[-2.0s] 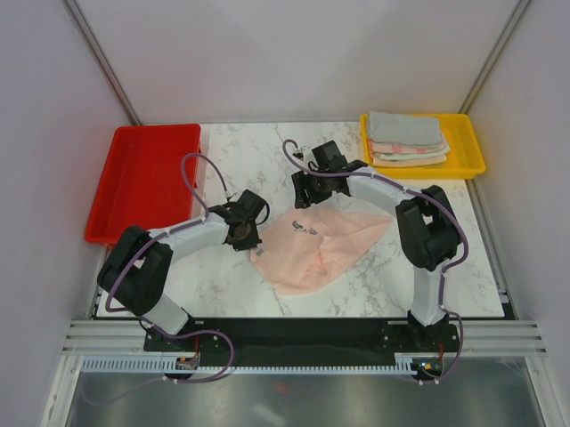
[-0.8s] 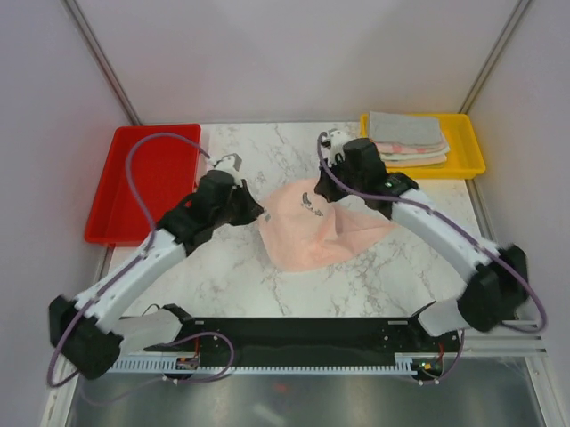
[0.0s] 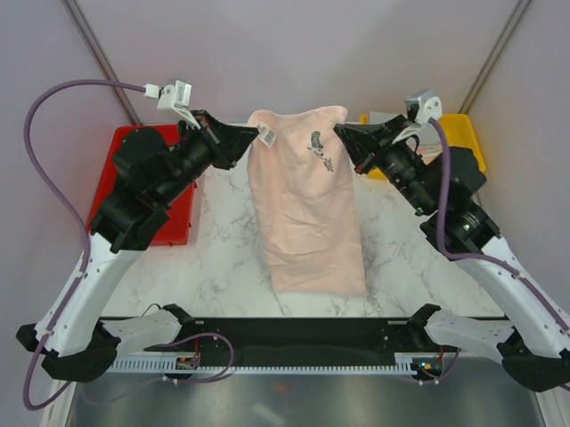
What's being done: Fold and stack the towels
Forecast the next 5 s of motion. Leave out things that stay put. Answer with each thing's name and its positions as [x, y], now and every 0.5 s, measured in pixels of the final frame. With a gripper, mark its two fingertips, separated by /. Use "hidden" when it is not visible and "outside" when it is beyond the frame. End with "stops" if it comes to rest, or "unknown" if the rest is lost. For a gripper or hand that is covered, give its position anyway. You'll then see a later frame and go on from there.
pink towel: [308, 202] [283, 211] [286, 207] [288, 219] [286, 232] [286, 240] stops
robot's left gripper: [258, 129]/[258, 129] [257, 135]/[257, 135] [260, 141]/[260, 141] [254, 164]/[254, 164] [251, 200]/[251, 200] [252, 226]/[252, 226] [249, 236]/[251, 236] [240, 222]/[249, 222] [245, 231]/[254, 230] [238, 243]/[248, 241] [247, 211]/[256, 210]
robot's right gripper: [336, 124]/[336, 124] [317, 141]/[317, 141] [313, 141]/[313, 141] [319, 161]/[319, 161] [313, 210]/[313, 210] [315, 236]/[315, 236] [314, 249]/[316, 248] [315, 256]/[319, 254] [319, 241]/[323, 238] [317, 248]/[322, 247] [328, 230]/[336, 230]

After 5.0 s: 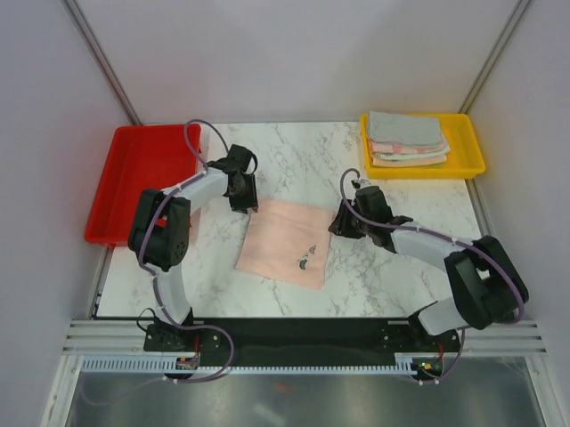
robot's left gripper: [248, 211]/[256, 210] [243, 214]/[249, 212] [243, 197]/[252, 194] [251, 197]/[254, 196] [221, 206]/[233, 202] [234, 253]/[247, 249] [240, 266]/[252, 260] [238, 269]/[250, 263] [244, 267]/[244, 267] [250, 233]/[250, 233] [238, 267]/[238, 267]
robot's right gripper: [329, 229]/[337, 230] [325, 201]/[328, 201] [322, 199]/[327, 200] [330, 219]/[337, 221] [326, 251]/[332, 253] [323, 268]/[330, 270] [323, 268]/[327, 269] [326, 269]/[326, 269] [326, 269]/[326, 269] [312, 244]/[312, 244] [317, 275]/[317, 275]

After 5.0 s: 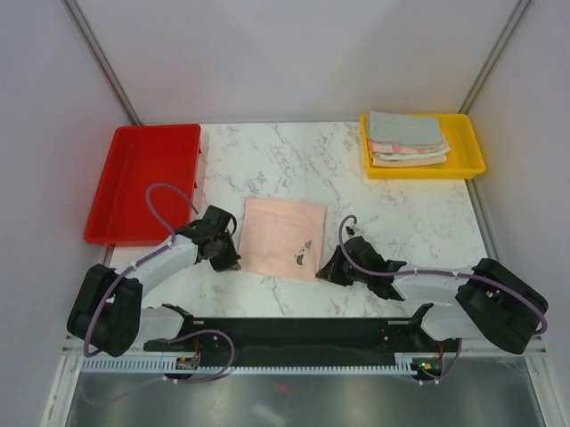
robot's left gripper: [238, 267]/[238, 267] [236, 257]/[236, 257] [233, 258]/[233, 258] [233, 258]/[233, 258] [229, 238]/[236, 235] [249, 229]/[259, 228] [304, 268]/[313, 272] [311, 280]/[318, 284] [311, 283]/[311, 283] [310, 284]/[310, 284] [313, 290]/[313, 290]
robot's right gripper: [317, 275]/[317, 275] [319, 273]/[319, 273] [317, 275]/[317, 275] [309, 283]/[309, 283] [308, 273]/[315, 276] [330, 231]/[337, 236] [331, 215]/[336, 220] [329, 215]/[336, 221] [328, 216]/[336, 222] [329, 218]/[332, 220] [336, 210]/[336, 210]

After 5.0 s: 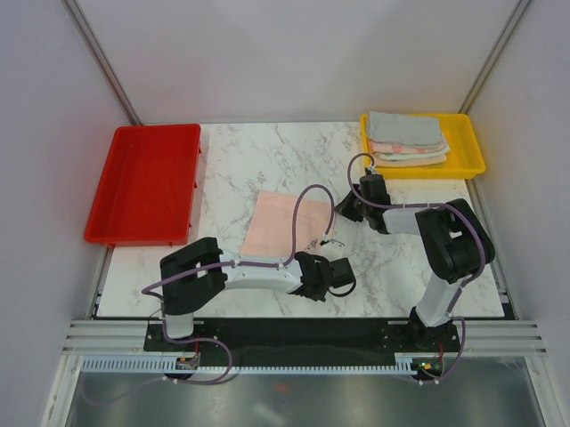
pink towel: [289, 234] [289, 234] [289, 234] [289, 234] [291, 232] [291, 232] [292, 230] [291, 224] stops
robot's left gripper: [313, 290]/[313, 290] [309, 226]/[318, 229] [254, 184]/[264, 186] [255, 191]/[264, 194] [256, 187]/[264, 188] [259, 185]/[267, 187] [265, 185]/[265, 185] [265, 174]/[265, 174] [265, 176]/[265, 176] [262, 170]/[262, 170] [259, 179]/[259, 179]
robot's right gripper: [335, 209]/[335, 209] [337, 205]/[347, 208] [328, 195]/[337, 195] [330, 205]/[335, 204] [337, 203]/[337, 203] [337, 202]/[337, 202] [337, 200]/[337, 200] [338, 199]/[338, 199] [340, 191]/[340, 191] [341, 186]/[341, 186] [341, 193]/[341, 193]

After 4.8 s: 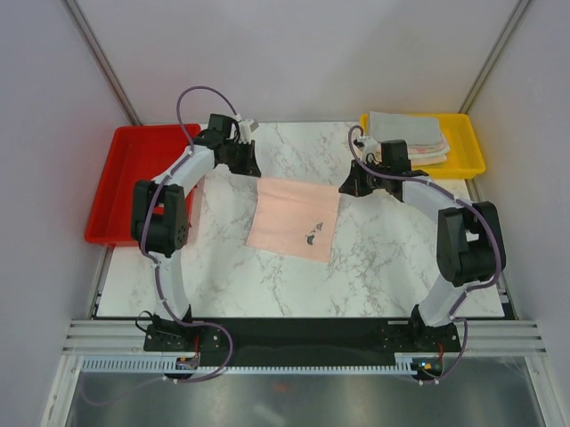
pink towel: [295, 220] [294, 226] [293, 231] [292, 236] [291, 238] [291, 239] [290, 238] [290, 238] [290, 238] [292, 229] [293, 226]
robot's left gripper: [260, 174]/[260, 174] [255, 187]/[255, 187] [249, 213]/[249, 213] [247, 225]/[247, 225] [247, 234]/[247, 234] [242, 237]/[247, 237] [254, 216]/[262, 215] [262, 219]/[269, 217] [256, 219]/[265, 217] [251, 243]/[259, 240] [264, 201]/[272, 198]
robot's right gripper: [341, 190]/[341, 190] [337, 203]/[337, 203] [336, 232]/[336, 232] [334, 245]/[334, 245] [331, 259]/[331, 259] [329, 264]/[335, 263] [321, 248]/[325, 248] [320, 257]/[324, 257] [315, 229]/[320, 230] [319, 217]/[324, 217] [320, 217]/[326, 216]

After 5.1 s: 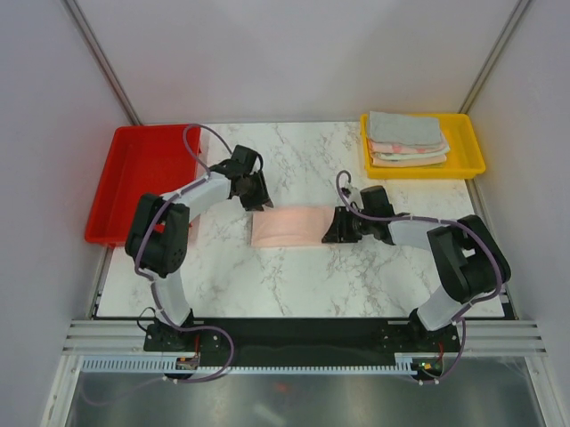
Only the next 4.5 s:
pink towel: [293, 226] [293, 226] [293, 226] [292, 227] [288, 228] [298, 198] [332, 160] [362, 136] [381, 126] [395, 119]
robot's left gripper: [263, 208]/[271, 205] [255, 203]/[262, 200] [251, 189]/[259, 186] [250, 217]/[258, 214] [246, 228]/[253, 225] [230, 185]/[240, 182] [232, 206]/[243, 203] [234, 210]/[247, 206] stops
robot's right gripper: [322, 239]/[328, 239] [322, 241]/[328, 241] [318, 224]/[330, 224] [320, 220]/[337, 221] [321, 228]/[321, 228] [321, 179]/[321, 179] [357, 141]/[357, 141] [386, 126]/[386, 126] [412, 117]/[412, 117] [430, 108]/[430, 108]

